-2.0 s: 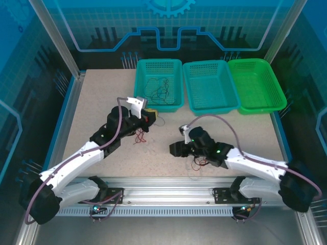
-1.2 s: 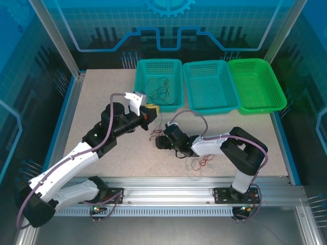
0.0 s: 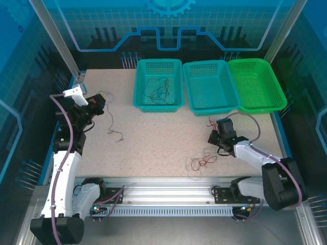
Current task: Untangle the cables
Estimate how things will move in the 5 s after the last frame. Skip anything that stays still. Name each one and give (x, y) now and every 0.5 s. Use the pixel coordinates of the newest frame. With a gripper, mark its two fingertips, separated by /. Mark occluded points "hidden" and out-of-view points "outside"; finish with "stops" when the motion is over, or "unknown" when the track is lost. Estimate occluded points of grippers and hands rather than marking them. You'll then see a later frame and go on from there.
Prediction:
black cable: (110, 117) (124, 96) (135, 91) (144, 89) (150, 87) (147, 89) (147, 89) (149, 89) (150, 90) (155, 91) (159, 92)
robot's left gripper: (102, 94)/(102, 94) (95, 60)/(95, 60) (130, 34)/(130, 34) (149, 60)/(150, 60) (137, 57)/(151, 59) (111, 90)/(122, 90) (117, 96)/(124, 91) (121, 100)/(127, 96) (124, 100)/(125, 99) (130, 66)/(130, 66) (149, 80)/(161, 78)

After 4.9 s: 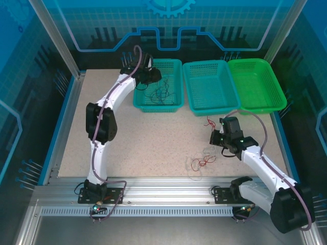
red cable: (211, 125) (200, 126) (189, 127) (177, 128) (165, 115) (168, 120) (168, 120) (167, 120) (176, 118) (167, 119) (170, 119)
white cable: (199, 163) (198, 161) (197, 160) (196, 158) (199, 160) (198, 157) stops
robot's left gripper: (154, 78)/(158, 76) (144, 72)/(157, 71) (167, 117)/(174, 130) (170, 119)/(175, 127) (157, 111)/(157, 112) (159, 118)/(159, 118) (162, 120)/(162, 120) (161, 121)/(162, 121) (151, 119)/(151, 119) (142, 121)/(142, 121) (148, 119)/(148, 119)
robot's right gripper: (213, 136)/(213, 136) (211, 137)/(211, 137) (193, 132)/(193, 132) (182, 138)/(182, 138) (199, 136)/(202, 136) (199, 138)/(206, 138) (163, 125)/(169, 121) (165, 121)/(165, 121) (213, 112)/(213, 112) (206, 109)/(212, 111) (167, 125)/(176, 120)

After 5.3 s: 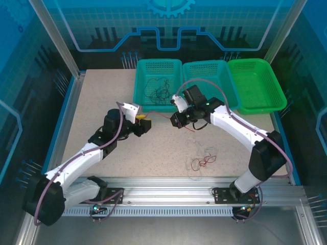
red cable: (171, 119) (194, 97) (203, 91) (202, 94) stops
red cable: (203, 162) (203, 162) (203, 162) (203, 162) (203, 162) (203, 161) (203, 159) (197, 148) (194, 140) (201, 135) (211, 130)
white cable: (198, 157) (198, 157) (198, 157) (198, 157) (198, 157) (198, 156) (198, 155) (193, 148) (189, 143) (189, 142) (189, 141)
robot's left gripper: (145, 117)/(151, 120) (139, 114)/(149, 123) (144, 123)/(153, 133) (163, 135)/(170, 148) (166, 134)/(173, 149) (166, 134)/(173, 148) (166, 133)/(173, 147) (175, 126)/(184, 133) (186, 131)/(191, 133) (188, 138)/(192, 141) (182, 137)/(182, 137)
robot's right gripper: (172, 122)/(173, 122) (212, 86)/(212, 87) (211, 90)/(220, 94) (207, 149)/(216, 152) (191, 161)/(200, 159) (196, 159)/(197, 158) (202, 155)/(202, 155) (194, 136)/(195, 136) (195, 130)/(195, 130) (203, 124)/(203, 124) (229, 119)/(229, 119)

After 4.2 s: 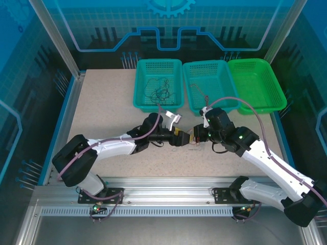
red cable: (195, 138) (205, 133) (215, 128) (220, 124) (211, 122) (202, 119) (211, 115) (174, 135) (172, 132) stops
white cable: (189, 143) (189, 141) (189, 140) (189, 138) (191, 135) (193, 132) (195, 132) (176, 140) (173, 138) stops
robot's left gripper: (186, 134)/(192, 138) (190, 140)/(190, 140) (169, 133)/(169, 133) (158, 135)/(165, 138) (187, 129)/(193, 142) (201, 122)/(205, 132) (196, 133)/(196, 133) (174, 141)/(174, 141) (171, 139)/(171, 139) (173, 137)/(173, 137) (174, 137)/(174, 138)
robot's right gripper: (195, 130)/(196, 129) (204, 124)/(204, 124) (245, 119)/(245, 119) (227, 112)/(227, 112) (210, 111)/(210, 111) (205, 107)/(205, 107) (238, 99)/(238, 99) (245, 103)/(245, 103) (199, 119)/(204, 120) (178, 134)/(183, 137) (173, 126)/(180, 131)

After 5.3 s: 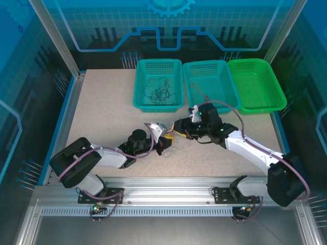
red cable: (172, 130) (206, 120) (239, 110) (219, 88) (206, 85) (202, 93) stops
white cable: (172, 137) (168, 136) (165, 136) (166, 143) (167, 146) (167, 146) (167, 146) (166, 145) (164, 138) (163, 130) (164, 135)
robot's left gripper: (174, 138)/(174, 138) (167, 136)/(167, 136) (145, 135)/(145, 135) (138, 130)/(150, 135) (134, 125)/(150, 132) (139, 125)/(153, 133) (146, 125)/(159, 134) (146, 125)/(159, 135) (149, 123)/(162, 128) (157, 121)/(166, 139) (172, 129)/(174, 139)
robot's right gripper: (172, 128)/(177, 131) (205, 118)/(205, 118) (251, 93)/(251, 93) (234, 63)/(235, 63) (216, 55)/(217, 55) (208, 77)/(217, 81) (188, 128)/(197, 128) (185, 144)/(192, 143) (184, 129)/(184, 129) (176, 125)/(176, 125) (175, 130)/(175, 130)

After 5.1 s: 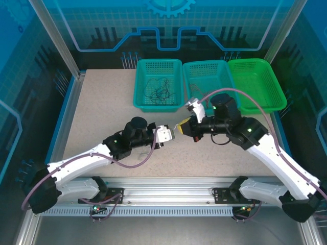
white cable: (165, 136) (161, 139) (157, 139) (151, 140) (152, 140) (154, 137) (160, 123) (176, 106) (192, 89) (184, 82) (182, 80)
robot's left gripper: (172, 131)/(173, 134) (162, 130)/(164, 133) (162, 124)/(165, 128) (129, 113)/(141, 117) (124, 122)/(141, 126) (126, 124)/(143, 126) (142, 132)/(158, 135) (145, 129)/(160, 131) (146, 134)/(160, 135) (156, 110)/(168, 120) (187, 103)/(188, 104)
robot's right gripper: (179, 126)/(179, 126) (222, 102)/(222, 102) (189, 118)/(194, 117) (164, 134)/(174, 131) (163, 133)/(165, 132) (166, 124)/(166, 124) (168, 118)/(168, 118) (188, 94)/(188, 94) (201, 63)/(202, 63) (196, 53)/(196, 53) (192, 55)/(192, 55)

